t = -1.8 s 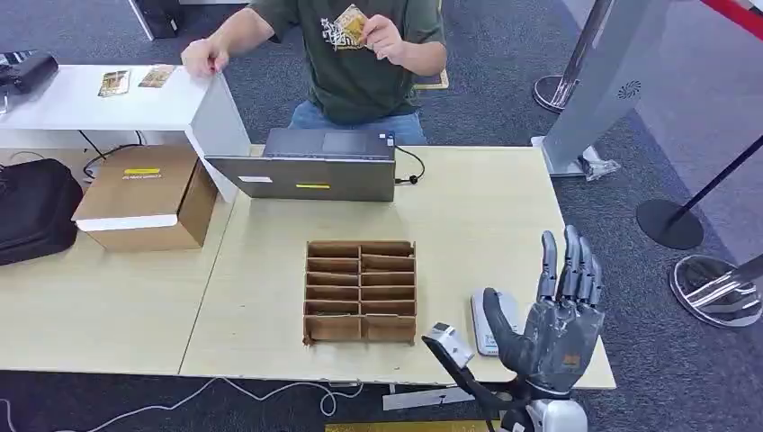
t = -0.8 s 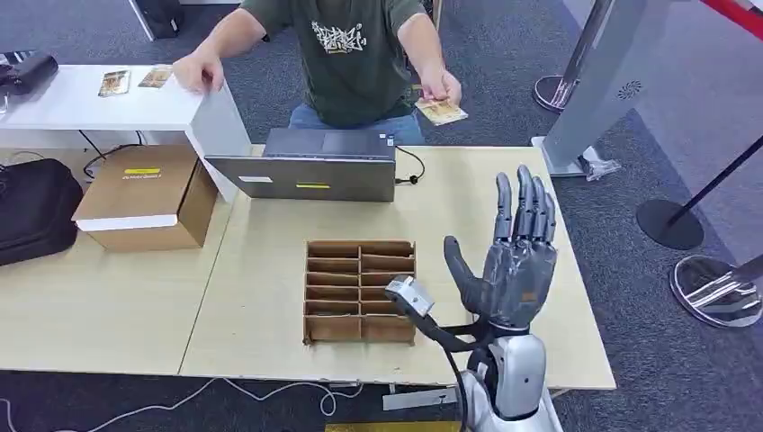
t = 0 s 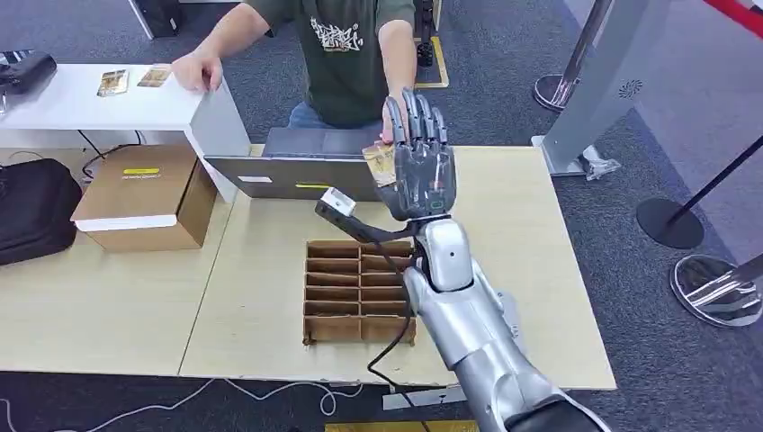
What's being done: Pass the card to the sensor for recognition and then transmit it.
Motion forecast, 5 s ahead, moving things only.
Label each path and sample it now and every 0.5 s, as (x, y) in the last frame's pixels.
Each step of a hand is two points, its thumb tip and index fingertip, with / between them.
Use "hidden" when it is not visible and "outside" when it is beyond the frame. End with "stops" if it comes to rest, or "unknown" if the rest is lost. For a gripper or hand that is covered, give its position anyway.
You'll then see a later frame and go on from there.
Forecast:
golden printed card: (383, 164) (368, 153) (372, 150) (375, 141) hidden hidden hidden (404, 143) (416, 138) (443, 143) (468, 162)
robot hand: (380, 181)/(390, 99) (371, 168)/(367, 80) (371, 167)/(372, 79) (373, 151)/(372, 99) (376, 138)/(377, 115) (380, 131)/(385, 116) (387, 131)/(391, 116) (410, 141)/(414, 123) (424, 138)/(430, 120) (450, 143)/(457, 127) (474, 162)/(483, 147)
human hand on the left: (215, 87)/(202, 91) (215, 86)/(202, 91) (213, 87)/(202, 91) (212, 87)/(202, 92) (212, 88)/(201, 92) (211, 88)/(200, 93) (211, 94)/(199, 97) (207, 111)/(190, 117) (205, 112)/(185, 125) stops
human hand on the right: (384, 143)/(396, 153) (373, 138)/(386, 148) (372, 134)/(387, 144) (373, 130)/(387, 137) (328, 94)/(335, 93) (254, 37)/(248, 26) (235, 6)/(227, 2) (237, 10)/(225, 3) (238, 10)/(225, 2) (242, 10)/(229, 2) (243, 10)/(231, 1)

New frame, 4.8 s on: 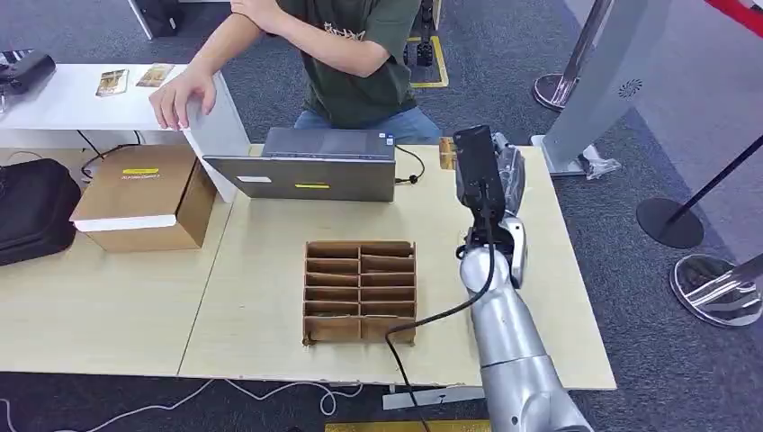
golden printed card: (460, 154) (480, 173) (492, 191) (504, 209) (515, 227) (525, 247) (524, 265) (522, 283) (516, 297) (508, 303) (502, 305)
robot hand: (466, 154)/(475, 140) (486, 174)/(495, 159) (498, 192)/(507, 178) (509, 210)/(520, 197) (520, 230)/(532, 217) (529, 249)/(542, 237) (528, 267)/(540, 255) (527, 285)/(538, 272) (521, 299)/(531, 285) (513, 305)/(522, 289) (507, 306)/(515, 290)

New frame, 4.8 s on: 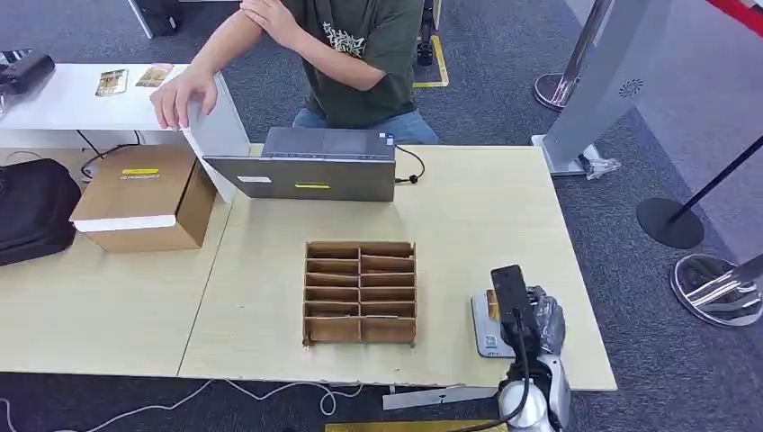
golden printed card: (507, 304) (495, 306) (490, 309) (488, 311) (488, 311) (487, 308) (487, 292) (493, 272) (497, 251) (502, 230) (470, 190)
robot hand: (511, 306)/(520, 290) (500, 307)/(508, 290) (494, 309)/(503, 292) (492, 311)/(501, 293) (492, 311)/(501, 294) (492, 309)/(501, 291) (492, 293)/(501, 276) (493, 274)/(504, 258) (492, 254)/(502, 241) (491, 235)/(500, 223) (459, 193)/(464, 181)
human hand on the right: (254, 8)/(242, 2) (254, 8)/(242, 2) (254, 8)/(242, 2) (254, 8)/(242, 2) (254, 8)/(242, 2) (254, 8)/(242, 2) (254, 8)/(241, 2) (284, 38)/(275, 36) (330, 89)/(327, 93) (377, 140)/(379, 150) (377, 141)/(379, 150)

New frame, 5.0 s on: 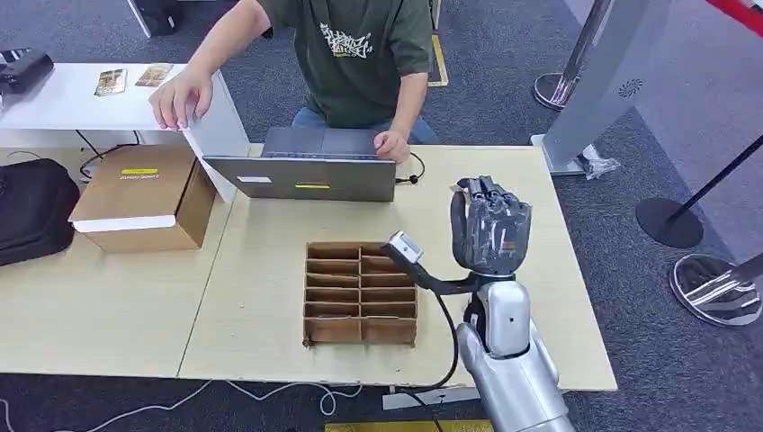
golden printed card: (470, 190) (440, 142) (426, 126) (412, 109) (406, 105) (400, 103) (340, 86) (236, 36) (201, 43) (183, 66) (174, 78)
robot hand: (459, 193)/(464, 181) (429, 148)/(435, 134) (415, 131)/(420, 114) (400, 113)/(404, 94) (395, 109)/(398, 88) (391, 129)/(397, 72) (387, 140)/(393, 58) (384, 148)/(394, 66) (393, 171)/(412, 92) (404, 196)/(435, 123) (431, 226)/(471, 159)
human hand on the right: (377, 141)/(379, 150) (404, 103)/(404, 125) (402, 101)/(406, 120) (400, 100)/(407, 114) (398, 100)/(407, 113) (393, 101)/(402, 113) (347, 82)/(349, 90) (246, 27)/(241, 23) (209, 31)/(202, 25) (190, 50)/(182, 45) (223, 39)/(215, 32)

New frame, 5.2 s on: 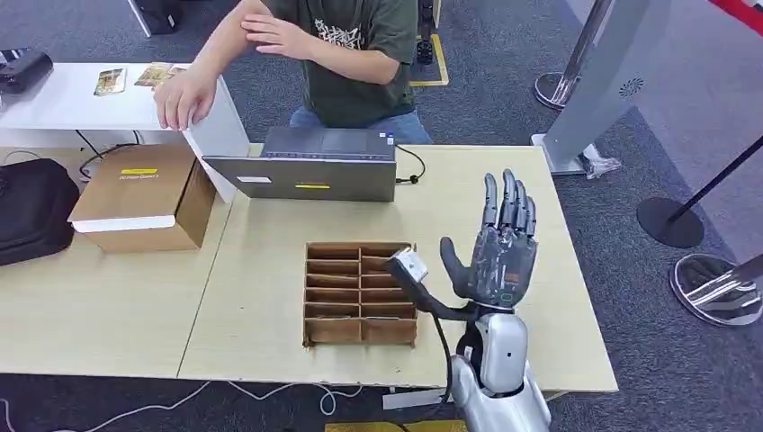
robot hand: (446, 239)/(490, 175) (474, 268)/(523, 206) (494, 289)/(544, 228) (488, 306)/(529, 239) (473, 321)/(504, 249) (471, 334)/(498, 263) (467, 347)/(492, 274) (454, 352)/(472, 280) (438, 347)/(451, 276) (421, 340)/(434, 268) (408, 334)/(418, 264)
human hand on the left: (197, 121)/(182, 129) (197, 119)/(182, 128) (197, 118)/(181, 128) (242, 79)/(231, 88) (283, 134)/(274, 143) (291, 137)/(284, 148) stops
human hand on the right: (250, 26)/(242, 18) (265, 17)/(255, 7) (274, 12)/(263, 4) (314, 75)/(300, 84) (411, 144)/(415, 156) (403, 146)/(405, 159) stops

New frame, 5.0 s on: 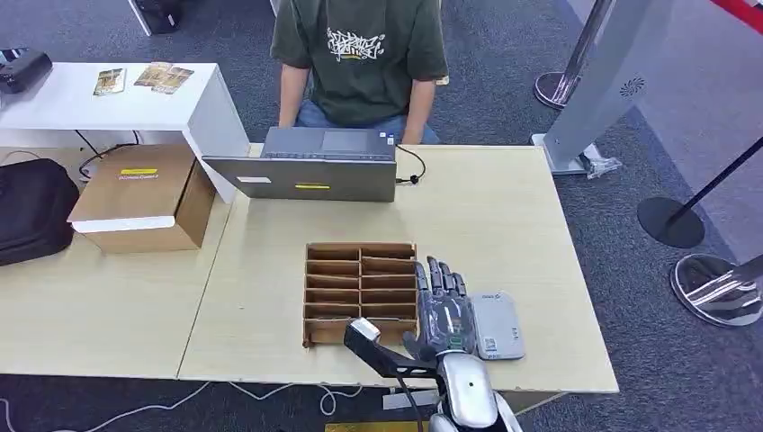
robot hand: (408, 334)/(418, 264) (417, 337)/(428, 265) (416, 340)/(427, 267) (409, 361)/(418, 289) (395, 356)/(400, 284) (377, 341)/(378, 269) (371, 339)/(372, 270) (388, 338)/(393, 267) (400, 339)/(406, 266) (398, 344)/(403, 273) (397, 347)/(401, 278)

